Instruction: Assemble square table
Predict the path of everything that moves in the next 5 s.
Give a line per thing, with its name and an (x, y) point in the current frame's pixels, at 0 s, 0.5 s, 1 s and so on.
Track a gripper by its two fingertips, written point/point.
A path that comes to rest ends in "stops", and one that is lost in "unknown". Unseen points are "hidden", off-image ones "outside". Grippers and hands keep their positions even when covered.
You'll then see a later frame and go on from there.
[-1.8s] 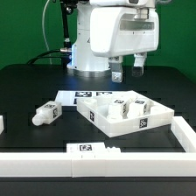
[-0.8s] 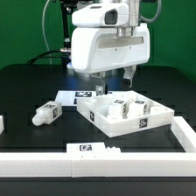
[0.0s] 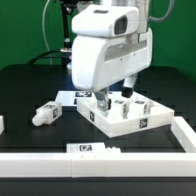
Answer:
white table leg: (91, 150) (91, 150) (91, 150) (91, 150) (90, 151) (86, 150) (84, 149) (82, 148) (81, 147) (82, 147) (82, 143)
gripper: (106, 109)/(124, 98) (101, 120)/(118, 107) (93, 137)/(110, 122) (87, 143)/(105, 127) (83, 147)/(102, 131) (80, 146)/(99, 132) (77, 136)/(99, 124) (78, 138)/(98, 125) (70, 150)/(89, 136) (67, 150)/(86, 138) (66, 151)/(85, 139)

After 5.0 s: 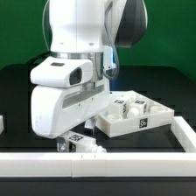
white table leg: (82, 143) (84, 143) (70, 129) (42, 109) (37, 104) (29, 94) (22, 96) (21, 102) stops
gripper: (66, 151)/(85, 139) (69, 149)/(81, 141) (55, 133)/(61, 128) (30, 116)/(37, 111) (17, 98)/(25, 94) (14, 96)/(22, 92) (7, 100)/(16, 96) (11, 104)/(19, 100) (7, 97)/(29, 89) (41, 91)/(67, 84) (69, 109)/(93, 103)

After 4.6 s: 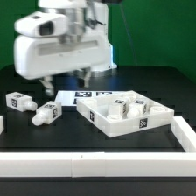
white square tabletop: (124, 113) (124, 113) (124, 113) (124, 113) (122, 114) (128, 121) (137, 130) (141, 137) stops
white table leg: (120, 107) (120, 107) (121, 107) (121, 107) (120, 109) (122, 115) (135, 124) (140, 133) (141, 134) stops
white table leg: (138, 108) (138, 108) (138, 108) (138, 108) (137, 110) (140, 118) (152, 128) (158, 137) (159, 139) stops
gripper: (55, 95)/(80, 89) (70, 109)/(93, 103) (76, 117)/(102, 112) (85, 116)/(94, 114) (84, 115)/(87, 115) (87, 120)/(90, 120) (91, 125)/(94, 125) (94, 133)/(97, 133) (94, 135)/(97, 135) (85, 131)/(107, 131) (101, 116)/(136, 120)

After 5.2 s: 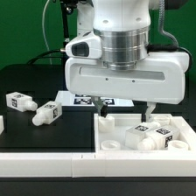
white table leg: (141, 134) (141, 134) (142, 135) (143, 136) (145, 136) (140, 123) (137, 104) (130, 93) (121, 92) (115, 95) (113, 100)
white table leg: (159, 139) (159, 139) (159, 139) (160, 140) (161, 140) (156, 127) (152, 107) (144, 96) (134, 95) (127, 98) (125, 103)
gripper: (106, 117)/(141, 121) (116, 119)/(150, 124) (131, 127)/(166, 134) (137, 134)/(173, 140) (137, 135)/(169, 139) (133, 129)/(166, 133) (127, 94)/(158, 96) (128, 94)/(158, 96) (113, 86)/(139, 88) (110, 93)/(134, 95) (106, 102)/(129, 105)

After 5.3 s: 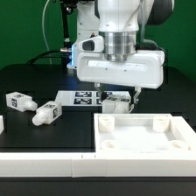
white table leg: (124, 105) (125, 105) (125, 105) (134, 106) (141, 105) (143, 105) (143, 105) (144, 105) (146, 105) (149, 104) (152, 103)
gripper: (105, 102)/(130, 105) (124, 94)/(151, 96) (127, 97)/(154, 99) (142, 100)/(169, 103) (165, 99)/(193, 100) (159, 97)/(188, 98) (134, 98)/(162, 100) (135, 104)/(157, 105) (146, 102)/(158, 102) (156, 98)/(168, 98) (151, 101)/(159, 98)

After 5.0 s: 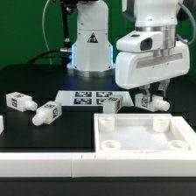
white table leg: (152, 103) (159, 103) (166, 103) (164, 103) (163, 104) stops
gripper: (151, 101)/(159, 98) (163, 101)/(165, 98) (168, 101)/(165, 98) (172, 98)/(163, 97) (173, 99)/(161, 99) (172, 99)/(161, 99) (178, 92)/(153, 91) outside/(184, 88) outside/(188, 88) (179, 96)/(194, 91) (167, 97)/(192, 93)

